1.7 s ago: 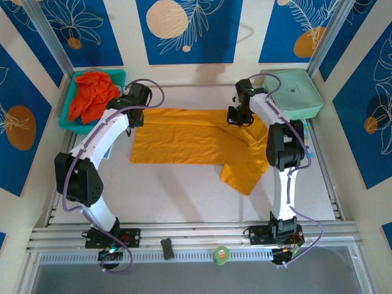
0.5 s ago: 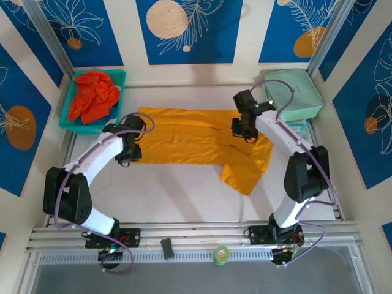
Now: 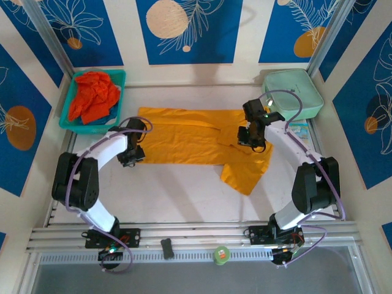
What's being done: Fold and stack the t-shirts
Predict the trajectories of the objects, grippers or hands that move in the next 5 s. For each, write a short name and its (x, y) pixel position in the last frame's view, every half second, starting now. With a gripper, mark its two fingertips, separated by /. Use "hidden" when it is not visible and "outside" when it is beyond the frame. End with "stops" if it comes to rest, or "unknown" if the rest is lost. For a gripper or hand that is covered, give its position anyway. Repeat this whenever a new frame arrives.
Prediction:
orange-yellow t-shirt: (208, 142) (208, 142) (208, 142) (208, 142) (207, 143) (207, 144) (206, 144) (206, 145) (205, 149) (203, 150) (200, 145)
robot's left gripper: (128, 163)/(135, 161) (129, 163)/(135, 161) (137, 154)/(137, 154) (137, 158)/(138, 158) (134, 160)/(134, 160) (132, 161)/(133, 161) (132, 159)/(132, 159) (131, 161)/(132, 161) (128, 171)/(129, 171) (125, 168)/(125, 168) (126, 157)/(126, 157)
robot's right gripper: (244, 142)/(248, 143) (245, 142)/(249, 143) (246, 135)/(250, 136) (231, 139)/(239, 132) (243, 192)/(243, 181) (248, 197)/(246, 187) (250, 198)/(249, 190) (250, 190)/(250, 190) (258, 195)/(258, 195) (254, 175)/(254, 175) (252, 142)/(252, 142)

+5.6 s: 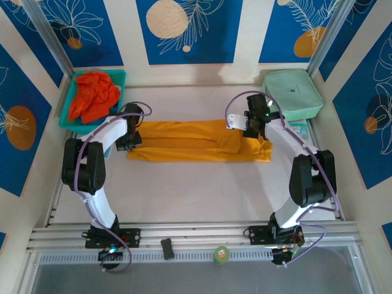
robot's left gripper: (128, 148)/(128, 148) (124, 150)/(131, 149) (120, 151)/(131, 150) (110, 142)/(127, 138) (107, 148)/(129, 143) (106, 150)/(128, 144) (109, 145)/(131, 141) (141, 126)/(142, 126) (142, 136)/(143, 136) (139, 157)/(140, 157) (164, 178)/(166, 177)
robot's right gripper: (247, 126)/(247, 126) (245, 122)/(245, 122) (242, 125)/(247, 118) (242, 123)/(254, 124) (230, 140)/(241, 145) (217, 123)/(227, 128) (213, 115)/(222, 121) (244, 136)/(244, 136) (248, 147)/(248, 147) (239, 126)/(239, 126) (232, 109)/(232, 109)

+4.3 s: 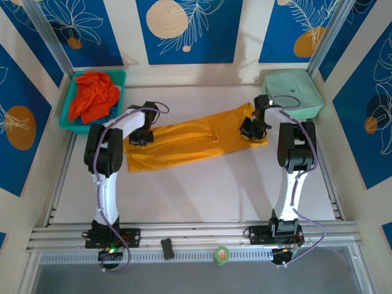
orange-yellow t-shirt: (195, 139) (199, 143) (203, 146) (206, 149) (205, 149) stops
robot's left gripper: (139, 146)/(139, 146) (151, 170)/(152, 170) (186, 187)/(188, 187) (172, 180)/(179, 179) (174, 182)/(175, 182) (174, 190)/(176, 190) (182, 195)/(185, 194) (179, 185)/(187, 183) (171, 191)/(176, 190) (176, 195)/(180, 194) (180, 196)/(182, 195)
robot's right gripper: (244, 137)/(244, 137) (234, 113)/(234, 113) (233, 109)/(233, 109) (238, 101)/(238, 101) (233, 138)/(233, 138) (228, 129)/(228, 129) (218, 125)/(218, 125) (218, 127)/(218, 127) (198, 171)/(201, 171) (190, 188)/(190, 188) (190, 187)/(190, 187)

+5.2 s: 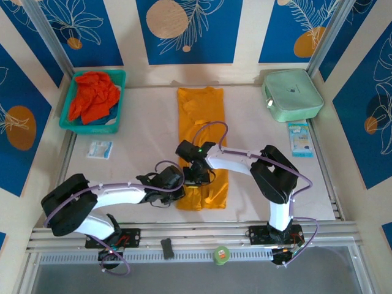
orange-yellow t-shirt: (202, 149) (202, 149) (203, 149) (201, 151) (195, 155) (194, 156) (194, 156) (196, 151) (199, 146) stops
robot's left gripper: (179, 195)/(182, 194) (178, 197)/(181, 195) (178, 197)/(181, 195) (176, 198)/(179, 196) (159, 175)/(181, 173) (141, 143)/(166, 146) (132, 156)/(157, 157) (134, 161)/(158, 161) (137, 157)/(161, 159) (152, 123)/(175, 139) (175, 157)/(172, 183)
robot's right gripper: (192, 185)/(192, 185) (193, 186)/(193, 186) (206, 184)/(206, 184) (207, 182)/(207, 182) (212, 152)/(225, 147) (229, 145)/(230, 144) (217, 133)/(217, 133) (216, 123)/(216, 123) (217, 120)/(221, 121) (222, 141)/(232, 124) (228, 195)/(223, 179)

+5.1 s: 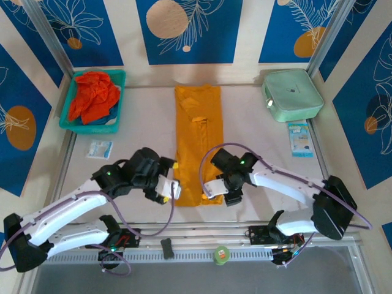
orange-yellow t-shirt: (199, 146) (199, 146) (199, 146) (199, 147) (200, 147) (200, 147) (201, 147) (202, 144) (203, 137) (202, 134) (202, 132)
robot's left gripper: (177, 168)/(170, 192) (175, 192)/(161, 211) (179, 196)/(165, 212) (181, 199)/(171, 209) (179, 200)/(171, 208) (175, 205)/(174, 205) (174, 199)/(174, 200) (177, 190)/(177, 190) (180, 163)/(180, 163) (183, 146)/(183, 147) (187, 141)/(187, 142)
robot's right gripper: (229, 200)/(223, 185) (226, 203)/(220, 192) (225, 206)/(220, 197) (223, 203)/(221, 198) (222, 202)/(221, 198) (221, 200)/(221, 199) (221, 197)/(221, 197) (228, 195)/(228, 195) (227, 154)/(227, 154) (226, 138)/(226, 138) (226, 136)/(226, 136)

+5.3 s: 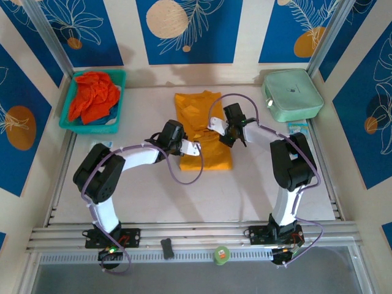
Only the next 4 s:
robot's left gripper: (185, 139)/(185, 140) (180, 120)/(180, 135) (175, 113)/(176, 132) (180, 162)/(169, 176) (183, 164)/(171, 177) (185, 164)/(176, 173) (185, 167)/(177, 175) (188, 167)/(181, 175) (187, 167)/(182, 172)
robot's right gripper: (225, 136)/(225, 136) (225, 129)/(233, 120) (229, 144)/(230, 129) (234, 174)/(229, 163) (235, 173)/(230, 162) (234, 173)/(230, 165) stops

